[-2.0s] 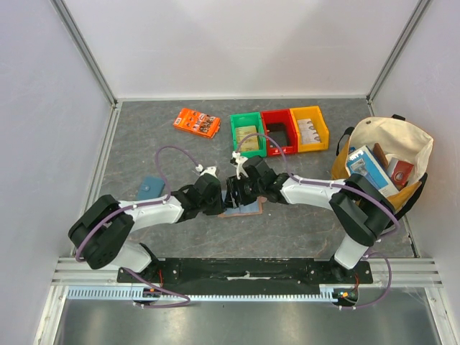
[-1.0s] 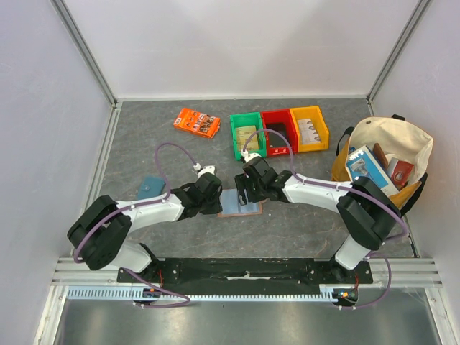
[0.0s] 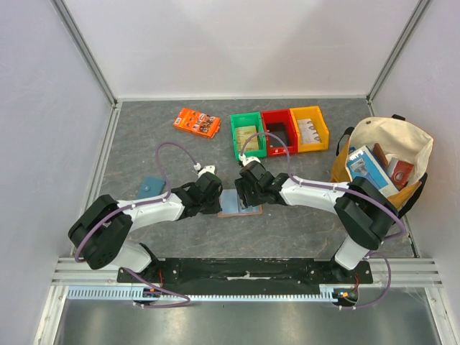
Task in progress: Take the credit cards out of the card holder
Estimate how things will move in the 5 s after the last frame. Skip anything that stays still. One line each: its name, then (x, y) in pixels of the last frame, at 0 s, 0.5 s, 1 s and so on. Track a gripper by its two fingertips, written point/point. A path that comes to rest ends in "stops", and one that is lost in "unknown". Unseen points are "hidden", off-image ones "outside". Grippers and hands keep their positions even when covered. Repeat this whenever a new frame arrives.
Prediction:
white credit card: (250, 202) (250, 202) (249, 202) (246, 203) (246, 203) (246, 203) (244, 203) (243, 204) stops
robot's left gripper: (219, 208)/(219, 208) (219, 208)/(220, 208) (220, 208)/(220, 208) (213, 212)/(215, 212) (220, 205)/(227, 205) (231, 204)/(237, 202) (233, 205)/(239, 203) (236, 206)/(238, 204) (236, 206)/(236, 206) (234, 208)/(234, 208) (233, 209)/(233, 209)
robot's right gripper: (242, 203)/(256, 198) (243, 204)/(252, 200) (228, 203)/(236, 201) (219, 206)/(229, 202) (245, 191)/(250, 190) (251, 194)/(251, 194) (249, 198)/(249, 198) stops

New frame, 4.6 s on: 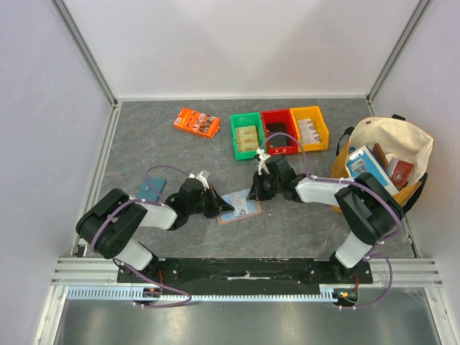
robot's right gripper: (249, 197)/(249, 197) (243, 196)/(243, 196) (245, 200)/(245, 200) (246, 200)/(246, 200) (246, 200)/(246, 200) (246, 200)/(246, 200) (246, 200)/(246, 200) (246, 200)/(246, 200) (246, 200)/(246, 200) (249, 200)/(249, 200) (241, 202)/(241, 202)

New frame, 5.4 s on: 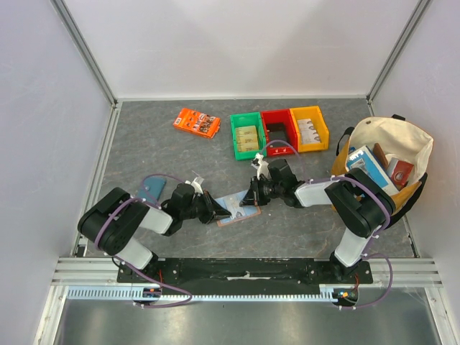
white credit card: (234, 208) (234, 208) (228, 208) (220, 205) (215, 186) (214, 169) (215, 163) (223, 167) (226, 183) (226, 188) (224, 180)
robot's left gripper: (229, 214)/(230, 213) (226, 203)/(228, 201) (225, 200)/(225, 200) (211, 200)/(211, 200) (204, 180)/(204, 180) (204, 161)/(204, 161) (205, 160)/(205, 160) (203, 160)/(215, 164) (214, 164)/(221, 175) (221, 178)/(221, 178) (215, 172)/(215, 172)
robot's right gripper: (242, 204)/(242, 204) (242, 204)/(242, 204) (243, 204)/(243, 204) (245, 203)/(245, 203) (238, 178)/(246, 177) (224, 173)/(229, 171) (221, 174)/(221, 174) (230, 176)/(230, 176) (237, 189)/(237, 189) (237, 191)/(237, 191) (242, 185)/(245, 175)

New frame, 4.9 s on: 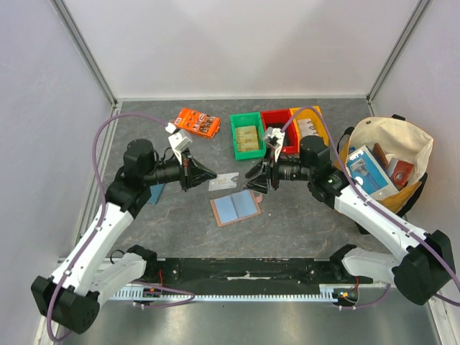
white credit card: (224, 182) (226, 164) (227, 164) (228, 167) (241, 151) (285, 128) (304, 130) (308, 131) stops
robot's left gripper: (216, 174)/(216, 174) (213, 159)/(213, 159) (214, 158)/(214, 158) (216, 162)/(216, 162) (208, 154)/(216, 159) (170, 151)/(192, 152) (162, 157)/(185, 158) (162, 158)/(185, 160) (163, 159)/(185, 160) (169, 161)/(191, 163) (198, 179)/(214, 180)
robot's right gripper: (242, 186)/(244, 176) (239, 178)/(242, 170) (238, 172)/(240, 165) (240, 165)/(240, 163) (246, 156)/(246, 156) (291, 126)/(291, 126) (313, 118)/(313, 118) (308, 130)/(308, 130) (308, 136)/(318, 137) (297, 119)/(316, 118) (253, 165)/(267, 162)

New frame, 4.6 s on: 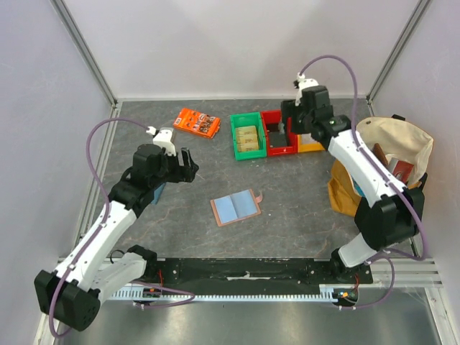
brown card holder: (236, 208) (236, 208) (236, 208) (239, 207) (244, 207) stops
robot's left gripper: (178, 165)/(197, 167) (206, 186)/(221, 187) (216, 206)/(225, 207) (216, 212)/(222, 212) (222, 211)/(225, 211) stops
robot's right gripper: (282, 125)/(301, 124) (247, 179)/(260, 175) (244, 197)/(252, 195) (245, 204)/(249, 202) (234, 208)/(236, 207) (237, 202)/(250, 196) (246, 204)/(260, 200) (239, 207)/(244, 205) (228, 205)/(239, 199) (252, 201)/(267, 197) (254, 204)/(262, 202)

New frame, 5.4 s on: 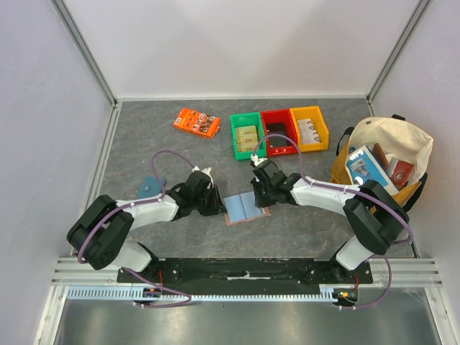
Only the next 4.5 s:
robot's left gripper: (224, 212)/(226, 211) (224, 213)/(227, 212) (217, 215)/(222, 214) (222, 203)/(228, 202) (225, 213)/(229, 212) (226, 213)/(229, 212) (226, 213)/(230, 212) (221, 215)/(225, 214) (226, 207)/(229, 206) (232, 210)/(233, 210)
robot's right gripper: (256, 204)/(257, 204) (240, 204)/(244, 202) (231, 206)/(238, 203) (252, 201)/(263, 198) (253, 204)/(263, 201) (254, 203)/(259, 201) (246, 203)/(253, 200) (232, 212)/(240, 207) (244, 202)/(250, 201) (248, 206)/(250, 206)

